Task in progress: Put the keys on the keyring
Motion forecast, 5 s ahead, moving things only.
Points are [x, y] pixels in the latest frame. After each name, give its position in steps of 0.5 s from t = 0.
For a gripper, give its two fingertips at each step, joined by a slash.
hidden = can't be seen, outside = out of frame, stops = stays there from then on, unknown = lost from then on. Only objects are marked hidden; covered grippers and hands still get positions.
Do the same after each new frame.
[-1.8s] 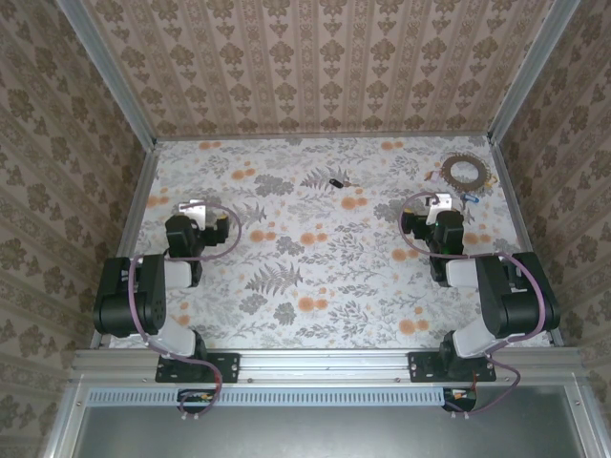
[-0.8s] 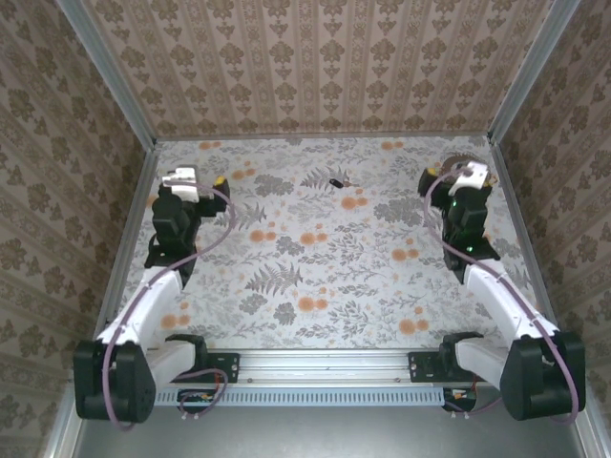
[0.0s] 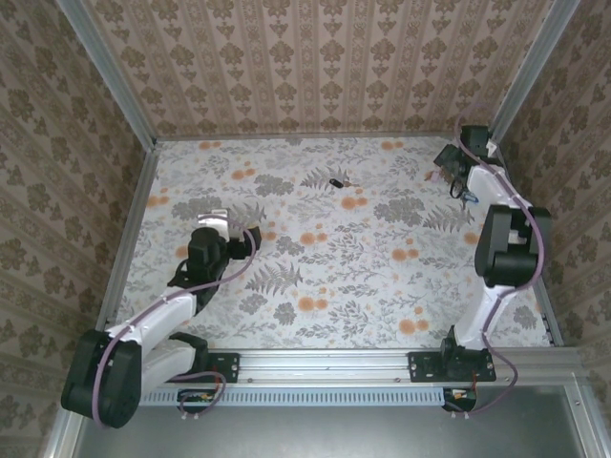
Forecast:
metal keyring disc with tags: [464, 173] [464, 173] [456, 183] [443, 200] [439, 203] [436, 207] [424, 218] [389, 247] [361, 271] [359, 272] [333, 283]
robot's left gripper: [221, 227]/[253, 227] [229, 224]/[262, 227] [232, 225]/[265, 229] [233, 224]/[266, 229] [234, 225]/[266, 229] [232, 224]/[265, 229] [230, 223]/[263, 227] [225, 224]/[259, 228] [223, 225]/[257, 226] [206, 233]/[239, 226] [211, 244]/[242, 233]
robot's right gripper: [448, 160]/[472, 179] [437, 155]/[460, 172] [425, 172]/[448, 187] [373, 211]/[400, 223] [403, 189]/[428, 206] [410, 188]/[434, 204] [392, 210]/[418, 222] [333, 266]/[364, 263] [310, 282]/[336, 274] [339, 283]/[354, 283] [294, 290]/[309, 288]

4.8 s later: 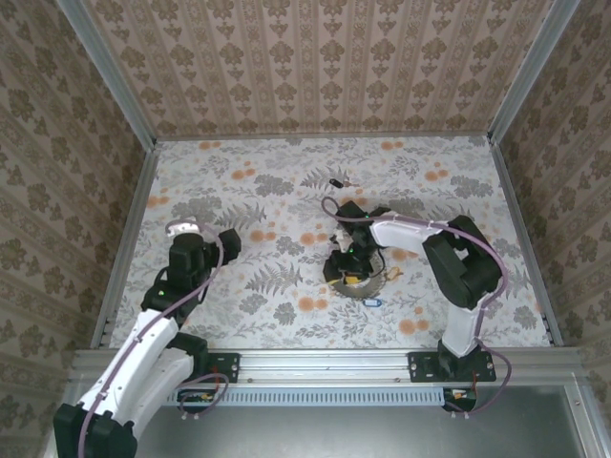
metal keyring disc with tags: [358, 274] [294, 297] [282, 302] [282, 302] [282, 302] [283, 302] [284, 302] [301, 302] [328, 300] stops
key with black tag: [342, 183] [342, 183] hidden [342, 183] [342, 183] [342, 183] [343, 183] [353, 188] hidden [371, 225] hidden
robot's left gripper: [198, 244]/[229, 233] [230, 256]/[259, 247] [237, 282]/[265, 271] [239, 303]/[268, 289] [245, 301]/[270, 287] [249, 299]/[270, 287] [254, 299]/[276, 288] [272, 293]/[296, 285] [325, 268]/[346, 266] [291, 235]/[315, 232] [293, 222]/[301, 231]
robot's right gripper: [328, 283]/[343, 284] [275, 292]/[291, 288] [330, 202]/[345, 206] [341, 168]/[352, 173] [343, 179]/[352, 183] [343, 185]/[345, 186] [346, 181]/[349, 182] [352, 184]/[352, 184] [388, 200]/[388, 200] [377, 212]/[378, 212] [321, 225]/[321, 225]

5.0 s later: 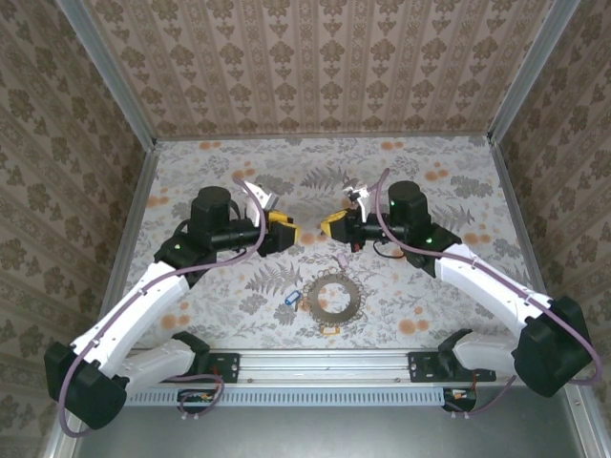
key with black tag: hidden [317, 251] [318, 252] hidden hidden hidden [418, 288] [412, 281] stops
robot's left gripper: [292, 221]/[301, 230] [304, 242]/[307, 253] [309, 247]/[310, 259] [299, 236]/[305, 250] [286, 233]/[298, 244] [285, 244]/[297, 253] [285, 241]/[298, 250] [283, 243]/[296, 252] [278, 243]/[294, 253] [277, 257]/[293, 270] [280, 261]/[295, 274]
robot's right gripper: [322, 224]/[323, 224] [316, 238]/[316, 238] [316, 245]/[316, 244] [344, 225]/[344, 225] [414, 264]/[415, 264] [425, 277]/[425, 277] [417, 274]/[417, 274] [408, 271]/[408, 271] [395, 259]/[408, 259] [359, 285]/[370, 288] [361, 297]/[374, 303]

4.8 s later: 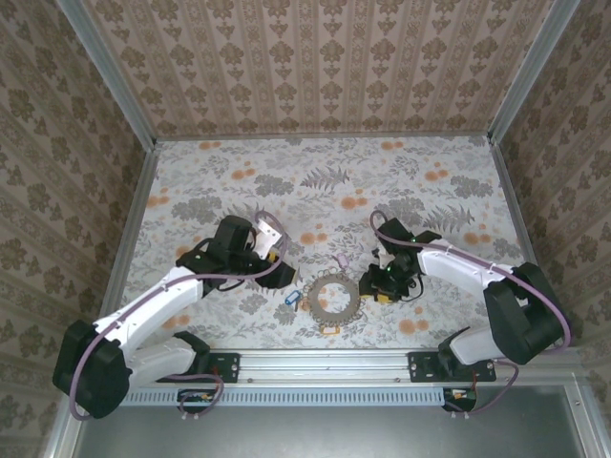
metal keyring disc with tags: [333, 300] [333, 300] [333, 300] [333, 300] [333, 300] [333, 300] [334, 300] [335, 300] [335, 301] [334, 300] [330, 286]
robot's left gripper: [278, 260]/[294, 272] [278, 259]/[294, 272] [271, 259]/[288, 267] [266, 259]/[283, 262] [264, 259]/[282, 262] [263, 262]/[281, 265] [264, 263]/[281, 265] [264, 262]/[281, 264] [264, 263]/[281, 265] [265, 262]/[282, 264] [274, 249]/[288, 255]
robot's right gripper: [362, 296]/[375, 299] [362, 291]/[372, 299] [353, 273]/[359, 277] [333, 271]/[339, 273] [324, 266]/[330, 266] [326, 269]/[330, 269] [327, 269]/[331, 269] [324, 271]/[330, 272] [323, 274]/[327, 274] [324, 274]/[324, 274] [322, 263]/[323, 263]

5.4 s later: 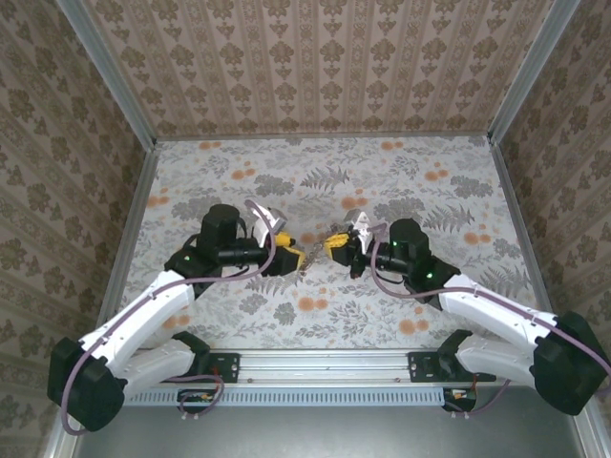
metal keyring disc with tags: [319, 247] [315, 255] [311, 264] [307, 269] [303, 273] [300, 277] [298, 273] [298, 268] [297, 271] stops
robot's left gripper: [294, 242]/[304, 255] [290, 236]/[299, 256] [297, 239]/[303, 250] [295, 237]/[300, 249] [292, 241]/[298, 258] [290, 250]/[293, 257] [293, 254]/[295, 260] [294, 257]/[295, 263] stops
robot's right gripper: [324, 245]/[325, 244] [321, 246]/[321, 246] [315, 240]/[315, 240] [303, 240]/[303, 240] [300, 240]/[301, 240] [298, 243]/[298, 243] [293, 250]/[293, 249] [292, 252]/[292, 251] [294, 256]/[294, 255] [295, 259]/[294, 258] [296, 262]/[296, 256]

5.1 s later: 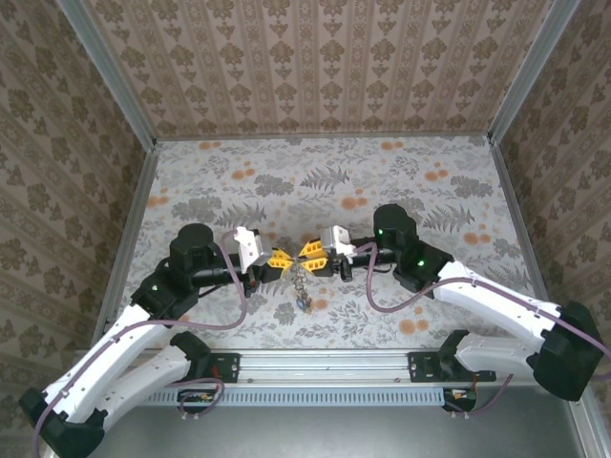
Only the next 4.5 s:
robot's left gripper: [291, 262]/[291, 262] [293, 263]/[293, 263] [296, 268]/[297, 268] [299, 269]/[299, 270] [298, 267]/[299, 272] [287, 263]/[291, 277] [289, 261]/[291, 266] stops

